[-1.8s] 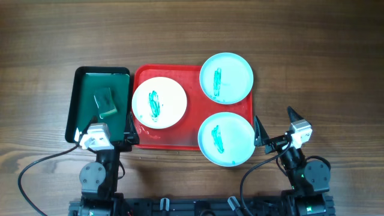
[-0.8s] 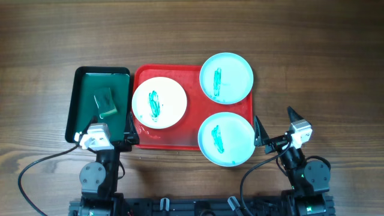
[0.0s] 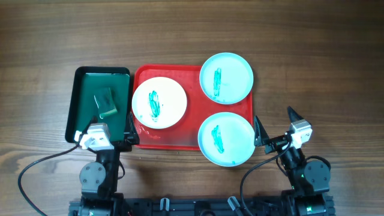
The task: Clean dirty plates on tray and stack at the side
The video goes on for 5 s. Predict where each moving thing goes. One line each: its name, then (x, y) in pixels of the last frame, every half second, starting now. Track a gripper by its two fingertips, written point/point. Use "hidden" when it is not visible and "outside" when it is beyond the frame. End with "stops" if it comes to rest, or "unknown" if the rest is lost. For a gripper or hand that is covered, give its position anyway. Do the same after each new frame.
robot's left gripper: (97, 116)/(128, 113) (97, 116)/(128, 113) (97, 116)/(128, 113) (97, 116)/(128, 113) (97, 116)/(128, 113) (100, 115)/(131, 113) (89, 107)/(124, 104) (90, 101)/(125, 93) (104, 103)/(135, 95) (68, 113)/(96, 92) (73, 117)/(99, 99)
robot's right gripper: (256, 116)/(287, 108) (256, 116)/(287, 108) (256, 116)/(287, 108) (256, 116)/(287, 108) (256, 116)/(287, 108) (256, 117)/(285, 108) (262, 106)/(294, 96) (261, 80)/(294, 77) (238, 69)/(265, 67) (193, 82)/(202, 82) (181, 99)/(188, 98)

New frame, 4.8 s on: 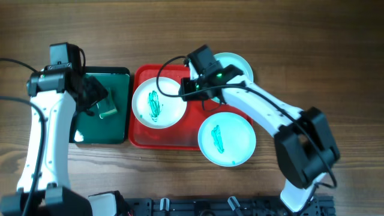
white plate: (160, 103) (159, 103) (159, 104) (158, 105) (158, 105) (158, 105) (161, 105) (164, 105) (163, 108) (160, 112) (159, 113)
green sponge: (106, 103) (106, 103) (106, 103) (106, 103) (107, 103) (108, 104) (128, 95) (152, 105) (158, 112) (160, 116) (161, 116)
robot's left gripper: (69, 115)/(97, 96) (74, 115)/(100, 98) (86, 110)/(106, 96) (98, 102)/(112, 92) (106, 102)/(111, 99) (110, 103)/(110, 103) (124, 89)/(124, 89) (148, 102)/(148, 102) (164, 105)/(164, 105) (173, 113)/(173, 113) (148, 120)/(148, 120)
robot's right gripper: (180, 94)/(188, 93) (184, 99)/(189, 99) (183, 101)/(184, 101) (184, 101)/(184, 101) (184, 101)/(184, 101) (184, 101)/(184, 101) (187, 101)/(187, 101) (190, 102)/(190, 102) (190, 102)/(190, 102) (186, 106)/(186, 106) (183, 109)/(183, 109)

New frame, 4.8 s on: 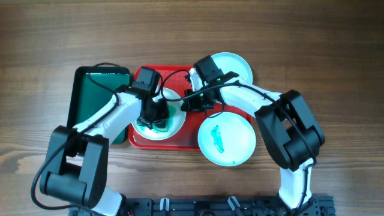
white plate: (159, 114) (160, 110) (161, 106) (161, 106) (159, 108) (160, 109) (161, 108) (160, 112) (160, 113) (160, 109) (166, 108)
green sponge: (161, 119) (160, 112) (159, 106) (158, 102) (155, 104) (162, 104) (172, 103) (171, 110) (172, 113) (154, 102) (121, 98)
robot's left gripper: (160, 119)/(160, 119) (145, 109)/(145, 109) (155, 98)/(155, 98) (172, 107)/(172, 107) (149, 101)/(149, 101) (173, 121)/(173, 121) (170, 101)/(170, 101) (154, 114)/(154, 114) (177, 114)/(177, 114) (147, 97)/(147, 97) (120, 92)/(120, 92)
robot's right gripper: (183, 109)/(183, 109) (184, 108)/(184, 108) (185, 107)/(186, 107) (186, 107)/(186, 107) (184, 107)/(184, 107) (184, 108)/(184, 108) (185, 106)/(185, 106) (183, 109)/(183, 109) (184, 107)/(185, 107) (185, 106)/(185, 106) (191, 109)/(191, 109)

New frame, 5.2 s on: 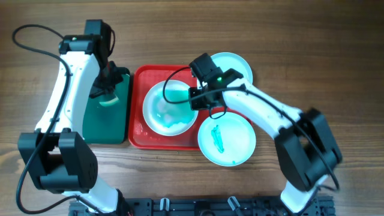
white plate: (170, 108) (178, 100) (176, 84) (172, 91) (168, 103) (166, 112) (169, 103) (172, 95) (172, 94) (171, 94) (169, 95)
green sponge: (108, 97) (109, 94) (110, 93) (111, 93) (112, 93) (116, 93) (133, 92) (155, 92) (165, 107) (160, 103) (143, 92)
robot's left gripper: (106, 91)/(106, 91) (105, 86)/(105, 86) (108, 86)/(108, 86) (108, 86)/(108, 86) (109, 87)/(109, 87) (110, 87)/(110, 87) (114, 86)/(115, 86) (153, 87)/(153, 87) (163, 100)/(164, 100) (150, 91)/(150, 91) (172, 99)/(172, 99)
robot's right gripper: (197, 103)/(197, 103) (205, 93)/(205, 93) (197, 84)/(198, 83) (190, 85)/(190, 85) (188, 101)/(188, 100) (179, 95)/(190, 87) (186, 96)/(186, 96) (199, 99)/(199, 99) (199, 97)/(199, 97) (198, 96)/(198, 96) (196, 97)/(196, 97)

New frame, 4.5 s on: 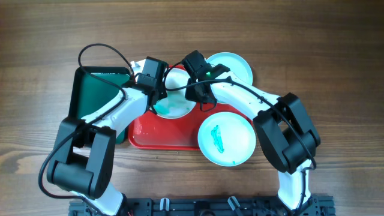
white plate: (171, 94) (169, 95) (167, 97) (178, 96) (176, 82) (178, 80) (172, 106) (223, 80) (281, 95) (292, 98) (292, 98)
green sponge: (160, 103) (143, 92) (125, 80) (110, 96) (110, 96) (110, 96) (110, 96) (114, 95) (125, 92) (131, 92) (131, 92)
robot's left gripper: (150, 91)/(150, 91) (172, 99)/(172, 99) (122, 74)/(122, 74) (108, 89)/(108, 89) (108, 89)/(108, 89) (108, 89)/(108, 89) (108, 89)/(108, 89) (110, 89)/(110, 89) (124, 84)/(124, 84) (129, 85)/(129, 85) (129, 84)/(129, 84)
robot's right gripper: (198, 96)/(198, 96) (196, 97)/(196, 97) (192, 101)/(193, 101) (202, 85)/(202, 85) (190, 78)/(190, 78) (191, 76)/(191, 76) (193, 89)/(193, 89) (274, 62)/(274, 63) (315, 111)/(315, 111) (306, 115)/(313, 121) (277, 104)/(287, 108)

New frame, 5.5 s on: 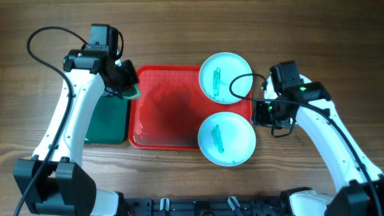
light blue plate: (227, 139) (227, 139) (204, 126) (182, 112) (175, 110) (171, 111) stops
green sponge: (131, 92) (132, 91) (132, 91) (133, 91) (141, 98) (151, 106) (157, 114) (155, 116) (153, 118) (155, 116) (158, 113)
robot's left gripper: (129, 84)/(129, 84) (129, 83)/(130, 83) (129, 83)/(130, 83) (130, 83)/(130, 83) (141, 85)/(141, 85) (151, 93)/(151, 93) (153, 113)/(153, 113) (177, 106)/(177, 106) (151, 110)/(151, 110) (176, 109)/(176, 109) (178, 100)/(178, 99)
robot's right gripper: (252, 120)/(261, 121) (251, 135)/(259, 136) (235, 132)/(236, 132) (207, 112)/(207, 113) (201, 108)/(205, 109) (195, 110)/(195, 110) (194, 111)/(195, 111) (195, 111)/(195, 111) (194, 112)/(194, 112) (199, 109)/(199, 109) (198, 109)/(198, 109)

